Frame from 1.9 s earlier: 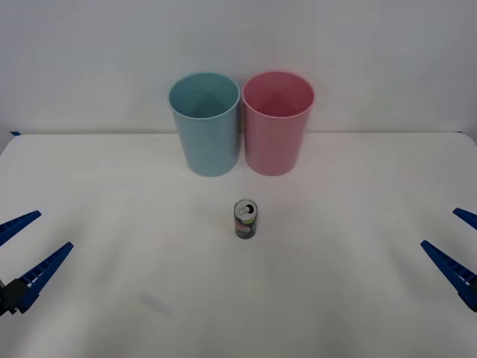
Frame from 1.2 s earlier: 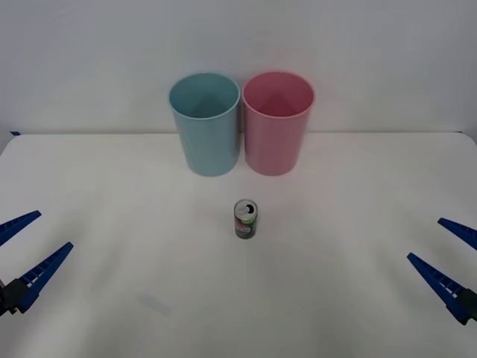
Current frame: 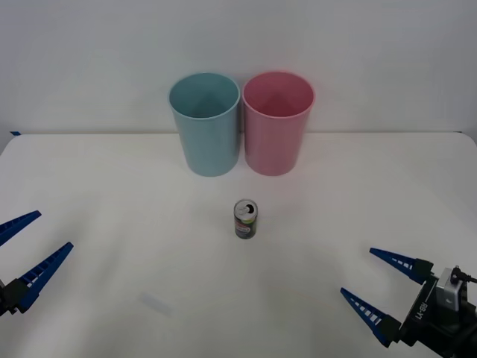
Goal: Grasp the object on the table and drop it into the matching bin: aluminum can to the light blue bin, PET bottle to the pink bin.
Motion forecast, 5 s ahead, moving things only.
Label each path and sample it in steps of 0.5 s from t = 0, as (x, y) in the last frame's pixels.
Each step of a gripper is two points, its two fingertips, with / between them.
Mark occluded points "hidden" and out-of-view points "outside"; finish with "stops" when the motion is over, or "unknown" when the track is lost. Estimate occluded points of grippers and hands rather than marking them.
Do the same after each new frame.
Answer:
black Pepsi can: (245, 219) (245, 219) (245, 219) (245, 219) (245, 219) (245, 219) (245, 219) (245, 219) (248, 217) (258, 216) (268, 216)
robot's right gripper: (346, 290)/(373, 253) (315, 286)/(341, 250) (292, 270)/(322, 238) (270, 252)/(303, 224) (254, 239)/(287, 214) (237, 232)/(270, 209) (229, 228)/(262, 205) (227, 225)/(260, 203) (238, 217)/(249, 210) (244, 212)/(247, 211) (258, 213)/(260, 212)

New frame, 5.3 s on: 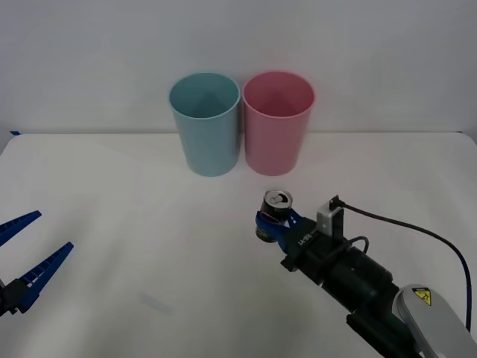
black Pepsi can: (274, 216) (284, 194) (285, 167) (270, 127) (244, 90) (220, 55) (204, 45) (200, 49) (204, 71) (215, 105) (215, 105)
robot's right gripper: (263, 209)/(265, 207) (271, 187)/(274, 185) (270, 158)/(272, 155) (253, 120)/(256, 117) (230, 74)/(233, 72) (205, 49)/(208, 48) (191, 41)/(194, 40) (188, 40)/(191, 39) (176, 44)/(204, 34) (169, 47)/(210, 32) (186, 53)/(226, 33)

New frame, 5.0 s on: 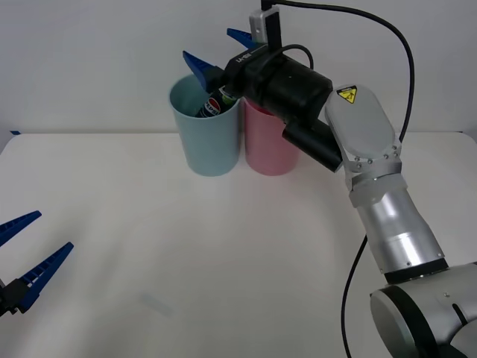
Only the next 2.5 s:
robot's right gripper: (186, 53)/(226, 33) (220, 90)/(259, 64) (262, 141)/(299, 108) (304, 194)/(336, 152) (346, 228)/(374, 185) (384, 249)/(409, 206)

